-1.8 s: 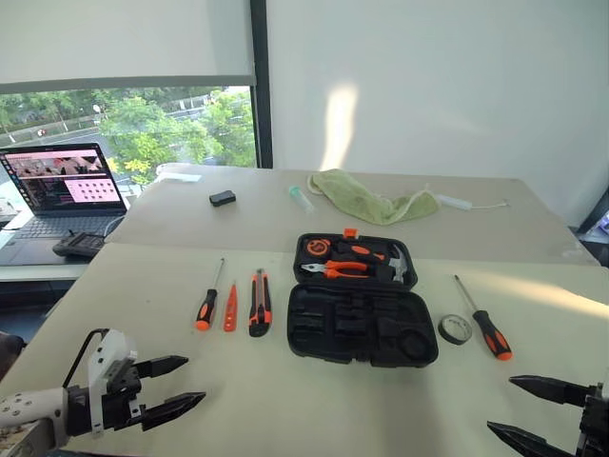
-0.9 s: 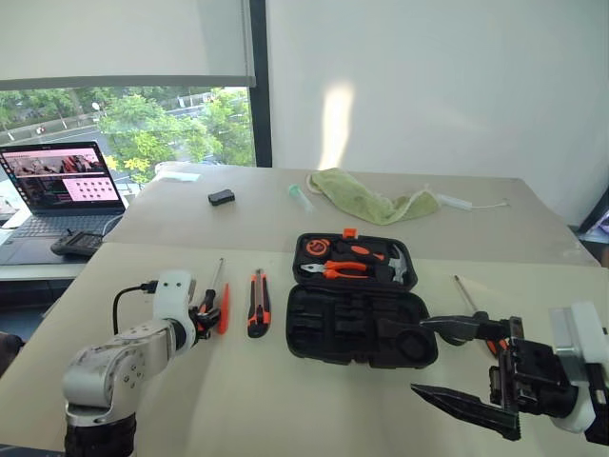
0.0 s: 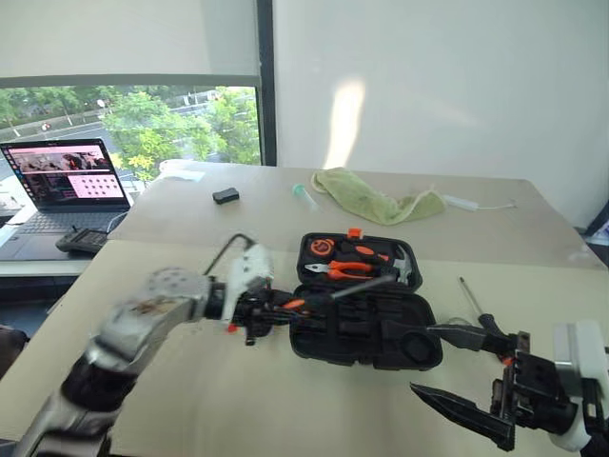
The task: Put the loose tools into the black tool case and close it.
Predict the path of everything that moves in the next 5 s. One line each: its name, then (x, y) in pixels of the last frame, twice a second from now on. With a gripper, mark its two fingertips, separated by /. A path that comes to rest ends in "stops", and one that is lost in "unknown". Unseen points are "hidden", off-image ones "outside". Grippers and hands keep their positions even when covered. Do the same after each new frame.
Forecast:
black and orange screwdriver: (328, 296) (341, 303) (339, 296) (335, 297) (336, 299) (335, 300) (334, 299) (332, 299) (328, 298) stops
black and orange screwdriver: (487, 326) (487, 326) (487, 326) (487, 326) (487, 326) (487, 326) (487, 326) (487, 326) (468, 300) (413, 292) (370, 304)
left gripper: (314, 296)/(318, 306) (324, 298)/(322, 308) (325, 291)/(322, 302) (331, 284)/(326, 301) (330, 292)/(329, 303) (337, 291)/(340, 311) (348, 283)/(357, 324) (349, 284)/(358, 331) (331, 269)/(349, 312) (287, 272)/(308, 312) (254, 285)/(272, 323)
right gripper: (426, 328)/(409, 383) (462, 345)/(433, 399) (465, 352)/(434, 406) (470, 352)/(436, 403) (476, 345)/(437, 388) (494, 330)/(455, 362) (521, 310)/(483, 327) (499, 312)/(478, 320) (464, 290)/(454, 297) (411, 284)/(403, 292) (371, 298)/(364, 306)

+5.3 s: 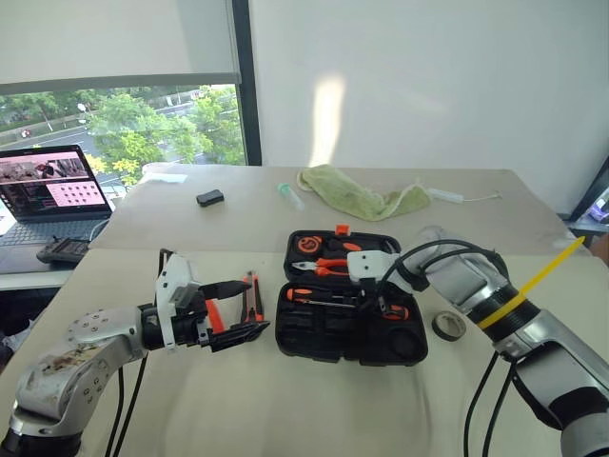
black and orange screwdriver: (367, 308) (366, 309) (367, 308) (366, 310) (366, 317) (364, 322) (363, 320) (368, 321) stops
orange voltage tester pen: (214, 315) (214, 315) (214, 315) (215, 315) (216, 314) (215, 321) (215, 319) (217, 317) (241, 313) (315, 315) (322, 318)
left gripper: (252, 285)/(270, 323) (253, 285)/(271, 323) (252, 285)/(272, 323) (249, 281)/(271, 315) (247, 280)/(269, 313) (243, 280)/(267, 307) (206, 292)/(236, 293) (202, 308)/(225, 309) (240, 304)/(247, 307) (312, 308)/(312, 318) (324, 309)/(323, 319)
right gripper: (368, 302)/(362, 310) (359, 292)/(353, 303) (350, 285)/(347, 293) (358, 302)/(355, 308) (360, 317)/(356, 325) (364, 312)/(359, 328) (349, 305)/(342, 338) (390, 299)/(386, 359) (399, 307)/(387, 364) (432, 331)/(411, 384) (457, 340)/(431, 392)

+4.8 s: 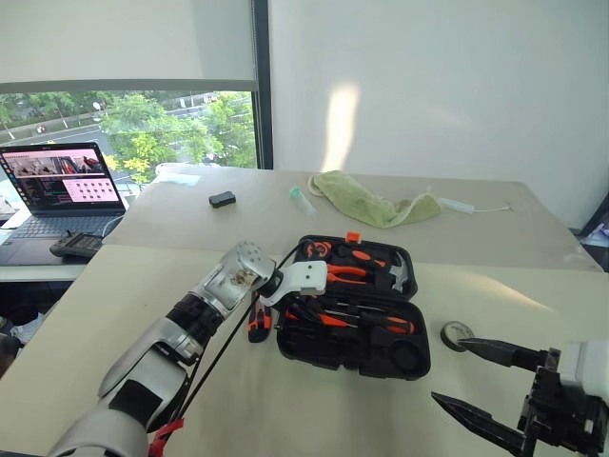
left gripper: (322, 312)/(320, 323) (329, 305)/(328, 313) (336, 298)/(336, 304) (320, 299)/(320, 303) (315, 316)/(315, 320) (308, 302)/(308, 307) (302, 298)/(302, 302) (304, 300)/(304, 304) (309, 299)/(309, 303) (312, 315)/(312, 319) (316, 309)/(316, 313)
right gripper: (457, 341)/(431, 392) (456, 340)/(430, 391) (456, 339)/(429, 389) (454, 340)/(426, 391) (452, 342)/(425, 393) (453, 341)/(426, 392) (450, 340)/(425, 391) (446, 340)/(422, 391) (444, 340)/(421, 390) stops

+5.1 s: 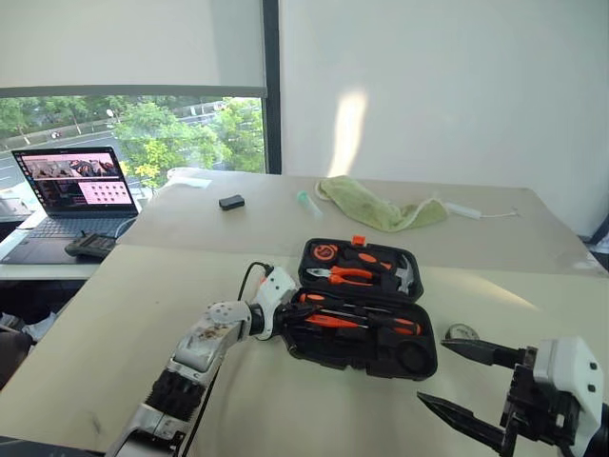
orange and black utility knife: (264, 309) (262, 309) (263, 308) (290, 320) (318, 332) (340, 344) (337, 345) stops
roll of black tape: (458, 336) (458, 336) (458, 336) (458, 336) (458, 336) (458, 336) (455, 335) (454, 334) (454, 334) (440, 333) (420, 334)
left gripper: (317, 307)/(317, 310) (278, 258)/(289, 264) (255, 301)/(283, 308) (279, 313)/(296, 322) (304, 325)/(309, 336) (328, 328)/(318, 357) (326, 328)/(321, 343) (324, 327)/(324, 339) (318, 316)/(323, 359) (312, 312)/(324, 362) (304, 309)/(321, 355)
right gripper: (441, 342)/(417, 392) (441, 341)/(416, 390) (436, 331)/(417, 385) (449, 338)/(427, 390) (462, 345)/(437, 396) (472, 350)/(444, 400) (468, 344)/(440, 393) (463, 332)/(436, 377) (476, 321)/(449, 351) (448, 325)/(431, 345) (423, 331)/(412, 346)

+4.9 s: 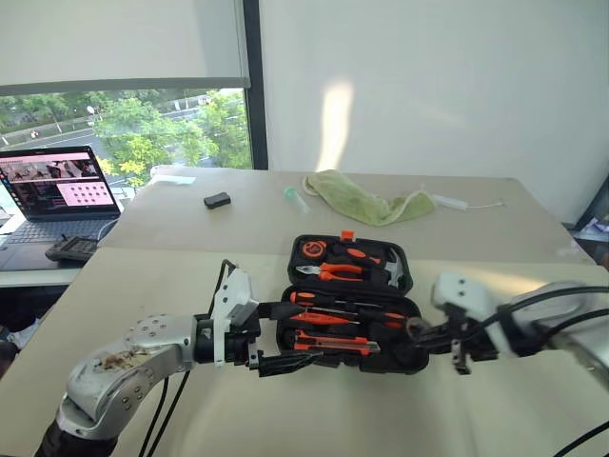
roll of black tape: (422, 331) (412, 345) (408, 350) (403, 348) (404, 349) (401, 364) hidden hidden hidden hidden hidden
black tool case: (354, 308) (354, 308) (354, 306) (352, 303) (352, 294) (353, 313) (345, 344) (337, 348) (329, 305) (319, 291) (317, 288)
left gripper: (305, 308)/(324, 354) (296, 313)/(313, 359) (276, 269)/(301, 286) (290, 259)/(306, 264) (295, 254)/(301, 259) (283, 270)/(285, 276) (238, 282)/(251, 305) (252, 279)/(253, 282) (265, 296)/(266, 300) (278, 287)/(290, 324) (295, 289)/(304, 325)
right gripper: (425, 329)/(414, 344) (413, 337)/(402, 357) (417, 286)/(400, 297) (411, 272)/(401, 280) (409, 270)/(402, 277) (422, 294)/(417, 299) (469, 348)/(453, 364) (397, 438)/(395, 444) (385, 321)/(382, 326) (380, 303)/(363, 324) (373, 307)/(354, 322)

